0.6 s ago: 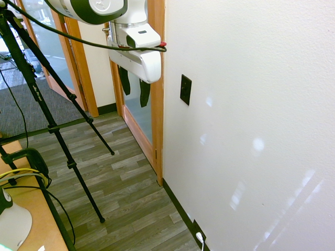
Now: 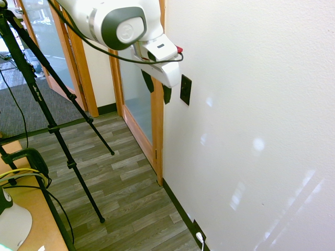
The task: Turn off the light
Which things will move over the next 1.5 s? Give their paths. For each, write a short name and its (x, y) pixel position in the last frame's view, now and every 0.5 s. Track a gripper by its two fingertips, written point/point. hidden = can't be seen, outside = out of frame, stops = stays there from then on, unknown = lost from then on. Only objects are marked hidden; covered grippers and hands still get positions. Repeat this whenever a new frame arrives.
robot gripper: (152, 93)/(166, 104) (169, 88)/(183, 99) (175, 88)/(186, 98) (178, 90)/(186, 97)

